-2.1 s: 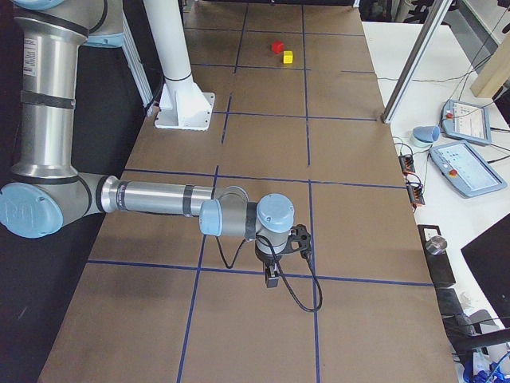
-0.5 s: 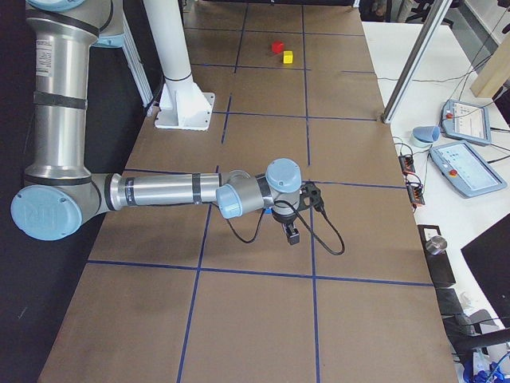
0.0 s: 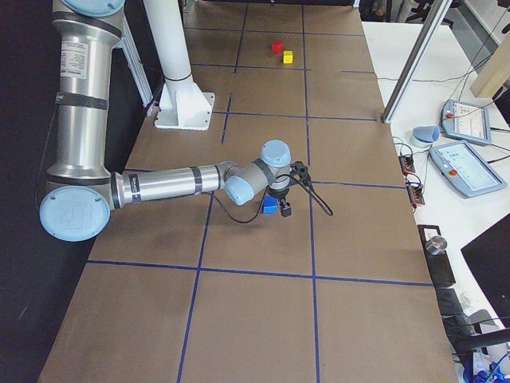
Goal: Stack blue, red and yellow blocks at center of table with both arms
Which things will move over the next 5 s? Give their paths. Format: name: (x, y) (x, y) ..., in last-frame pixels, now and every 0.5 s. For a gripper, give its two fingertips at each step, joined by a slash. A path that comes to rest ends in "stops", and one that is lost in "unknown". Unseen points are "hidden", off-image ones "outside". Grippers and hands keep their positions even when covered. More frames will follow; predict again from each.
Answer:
blue block: (269, 205) (269, 205) (269, 205) (273, 185) (278, 164) (282, 144) (280, 113) (279, 109) stops
robot's right gripper: (274, 195)/(284, 215) (272, 187)/(279, 206) (268, 193)/(273, 211) (265, 203)/(269, 216) (268, 194)/(271, 204) (278, 148)/(280, 157) (277, 111)/(276, 118) (275, 107)/(275, 114) (275, 110)/(274, 117) (278, 101)/(277, 112) (294, 95)/(295, 108)

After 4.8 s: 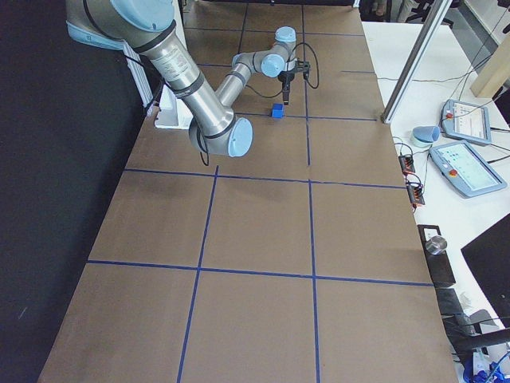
robot's left gripper: outside/(271, 6) outside/(273, 6) outside/(280, 5) outside/(287, 4) (291, 14)/(286, 20) (284, 35)/(284, 42) (281, 45)/(281, 53) (278, 42)/(272, 49) stops
robot's right gripper: (286, 93)/(286, 106) (305, 112)/(310, 128) (305, 181)/(317, 201) (269, 239)/(277, 266) (261, 247)/(268, 275) stops

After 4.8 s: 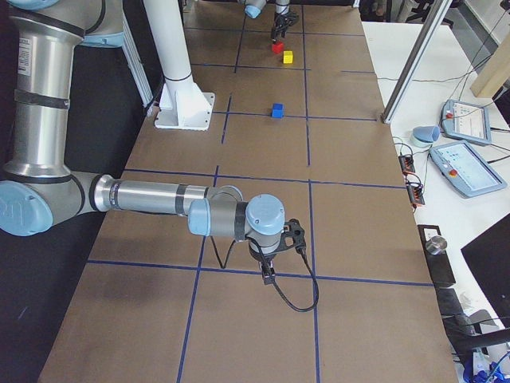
red block: (277, 47) (277, 47) (277, 47) (278, 47) (277, 48) (279, 47) (283, 49) (282, 75) (280, 87) (278, 95) (276, 102)
robot's left gripper: (282, 39)/(274, 45) (281, 40)/(274, 47) (283, 42)/(275, 49) (282, 45)/(275, 51) (278, 48)/(275, 51) (279, 45)/(276, 49) (285, 49)/(282, 53) (283, 74)/(282, 80) (279, 93)/(278, 99) (277, 100)/(276, 107) (277, 101)/(276, 107)

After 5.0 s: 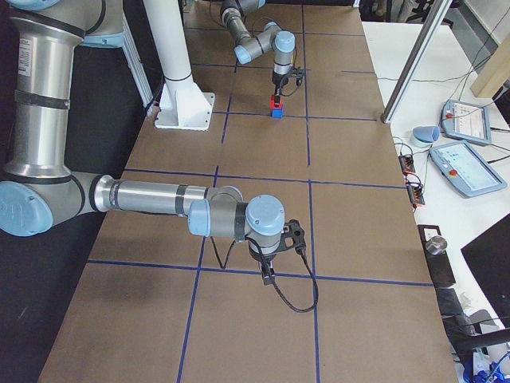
robot's left gripper: (277, 101)/(276, 107) (277, 101)/(276, 108) (279, 97)/(277, 108) (288, 82)/(287, 92) (290, 56)/(288, 65) (286, 44)/(284, 52) (286, 47)/(285, 55) (288, 51)/(287, 59) (285, 56)/(284, 64) (283, 58)/(282, 67) (285, 61)/(284, 68)

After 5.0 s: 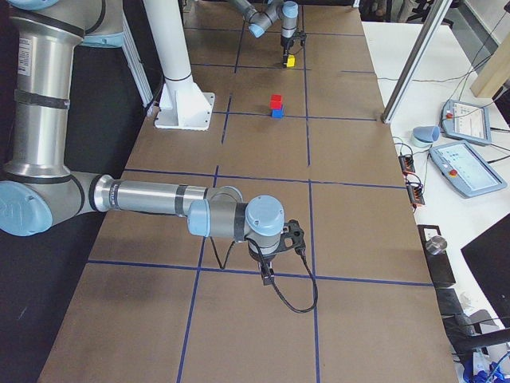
yellow block: (289, 61) (294, 61) (299, 61) (292, 74) (283, 87) (281, 89) (279, 91) stops
robot's left gripper: (285, 61)/(284, 68) (288, 62)/(288, 68) (294, 63)/(293, 69) (287, 76)/(284, 82) (278, 90)/(275, 97) (276, 93)/(272, 99) (275, 93)/(272, 99) (276, 92)/(272, 99) (277, 85)/(272, 95) (285, 64)/(280, 74) (301, 30)/(295, 38)

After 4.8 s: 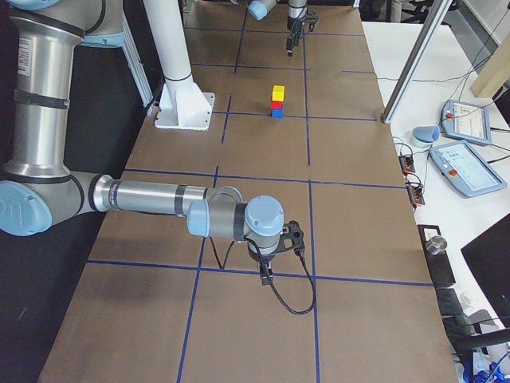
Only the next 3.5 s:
robot's left gripper: (296, 46)/(290, 55) (300, 9)/(294, 16) outside/(282, 1) outside stops
robot's right gripper: (259, 248)/(264, 277) (262, 247)/(266, 276) (262, 247)/(265, 276) (262, 248)/(266, 277) (267, 244)/(272, 273) (268, 244)/(273, 273) (267, 247)/(271, 275) (266, 252)/(270, 280)

